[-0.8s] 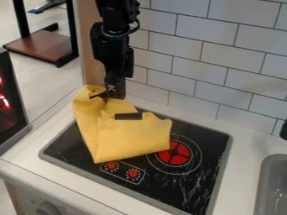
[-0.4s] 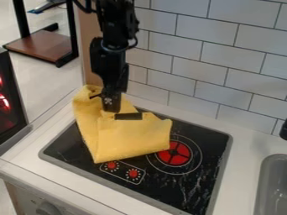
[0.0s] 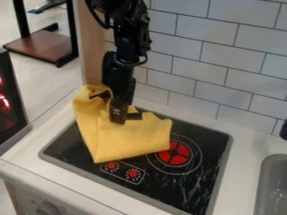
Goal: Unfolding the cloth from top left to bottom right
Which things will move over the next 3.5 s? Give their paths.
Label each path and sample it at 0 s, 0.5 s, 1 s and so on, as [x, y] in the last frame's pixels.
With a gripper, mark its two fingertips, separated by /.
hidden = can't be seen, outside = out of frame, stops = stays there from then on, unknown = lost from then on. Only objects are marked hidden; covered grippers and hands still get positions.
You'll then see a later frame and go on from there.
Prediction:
yellow cloth: [116, 127] [116, 127] [115, 127] [115, 128] [115, 135] [115, 142] [116, 149] [117, 154]
black robot gripper: [117, 124]/[122, 112] [119, 125]/[123, 116] [121, 126]/[125, 119] [122, 130]/[125, 125] [118, 145]/[121, 141] [115, 162]/[118, 159] [116, 187]/[118, 184] [116, 197]/[119, 193]

